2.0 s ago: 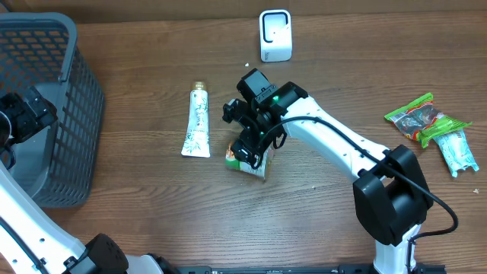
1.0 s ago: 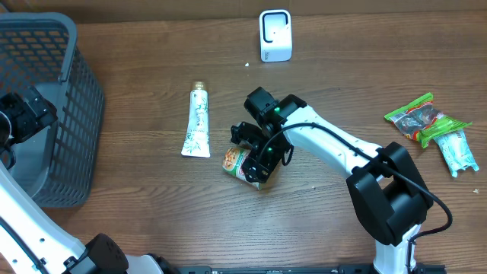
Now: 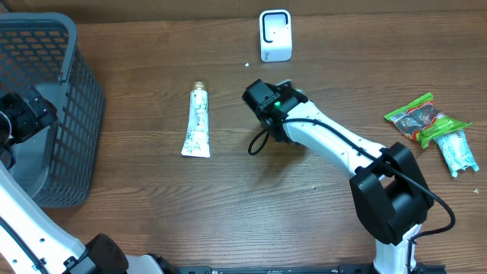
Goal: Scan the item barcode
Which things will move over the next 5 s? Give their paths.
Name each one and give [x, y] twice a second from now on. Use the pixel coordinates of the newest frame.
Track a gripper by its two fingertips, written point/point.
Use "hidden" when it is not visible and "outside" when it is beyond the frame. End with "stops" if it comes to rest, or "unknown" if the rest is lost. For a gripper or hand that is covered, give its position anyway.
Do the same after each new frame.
instant noodle cup: [289, 116] [312, 116] [325, 124] [319, 125] [302, 127] [306, 129] [315, 129] [311, 129] [309, 129] [302, 129] [292, 129]
robot's right gripper: [291, 127]/[315, 118] [289, 119]/[325, 115] [338, 88]/[371, 101] [344, 111]/[355, 115] [314, 118]/[327, 119] [283, 118]/[297, 116] [303, 93]/[320, 94] [318, 97]/[331, 98] [329, 108]/[342, 109] [323, 128]/[335, 129] [305, 124]/[316, 125]

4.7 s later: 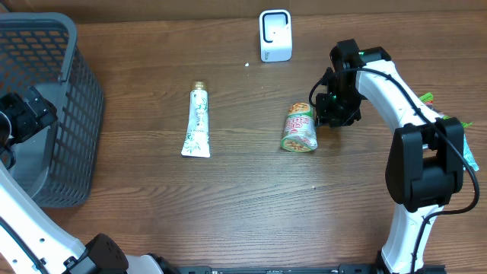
instant noodle cup: [299, 129] [289, 130] [282, 130] [276, 132] [264, 140] [252, 148] [254, 151] [282, 142] [308, 133] [324, 130] [340, 126]
robot's right gripper: [317, 126]/[330, 126] [298, 125]/[309, 125] [281, 120]/[292, 120] [273, 123]/[285, 122] [250, 136]/[266, 131] [240, 146]/[261, 139] [241, 152]/[263, 146] [270, 138]/[293, 128] [284, 125]/[305, 116] [292, 113]/[320, 97] [324, 117]/[353, 104]

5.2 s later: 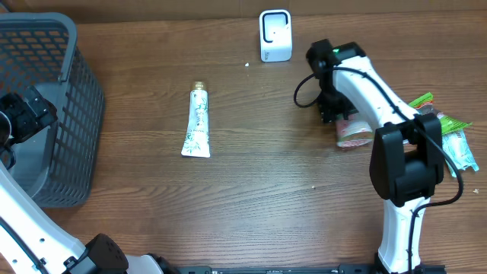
instant noodle cup: [352, 125] [364, 122] [372, 123] [357, 126] [329, 130] [317, 130] [319, 130] [326, 129] [333, 128] [336, 127] [331, 126]
robot's right gripper: [337, 119]/[368, 109] [350, 121]/[382, 118] [356, 121]/[388, 119] [342, 124]/[372, 124] [315, 125]/[341, 124] [309, 126]/[338, 122] [303, 121]/[339, 111] [311, 136]/[344, 124] [322, 133]/[352, 125] [319, 132]/[353, 127] [316, 131]/[342, 130]

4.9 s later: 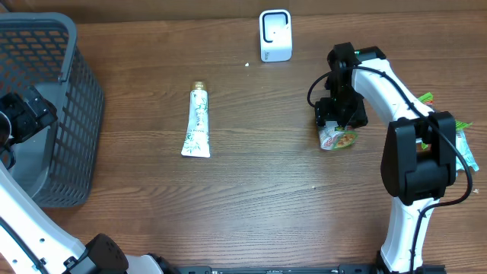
instant noodle cup: [336, 126] [308, 126] [263, 132] [267, 134] [271, 137] [271, 132] [263, 117] [252, 125] [247, 129] [251, 122] [271, 77]
robot's right gripper: [320, 130]/[346, 129] [294, 130]/[315, 124] [257, 143]/[274, 125] [260, 146]/[283, 127] [271, 151]/[296, 132] [273, 150]/[290, 138] [269, 135]/[286, 122] [255, 134]/[269, 116] [253, 133]/[264, 119] [263, 130]/[266, 111] [272, 83]/[287, 65]

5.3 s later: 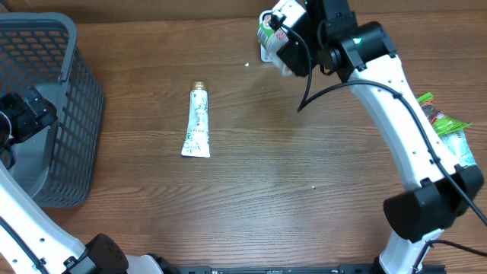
instant noodle cup: [285, 44] [297, 14] [305, 13] [314, 18] [338, 29] [343, 28] [339, 30] [337, 33] [341, 43] [360, 71] [378, 99]
robot's right gripper: [283, 53]/[299, 35] [295, 25]/[306, 7] [297, 25]/[304, 7] [299, 27]/[303, 9] [299, 28]/[312, 0] [330, 6]/outside [328, 3]/outside [320, 32]/[350, 24] [330, 45]/[352, 41] [364, 88]/[398, 93] [372, 64]/[406, 74]

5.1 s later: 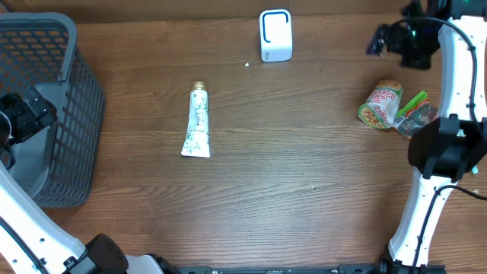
white tube with gold cap: [197, 123] [197, 123] [197, 123] [198, 123] [229, 116] [260, 109] [277, 106] [285, 105] [292, 104] [296, 104] [298, 104]
robot's right gripper: [363, 50]/[395, 61] [261, 58]/[282, 57] [195, 113]/[218, 103] [198, 121]/[217, 116] [208, 124]/[212, 123] [258, 116]/[259, 116] [275, 104]/[283, 101] [250, 118]/[268, 107] [278, 102]/[299, 89] [284, 101]/[307, 88] [300, 105]/[311, 99]

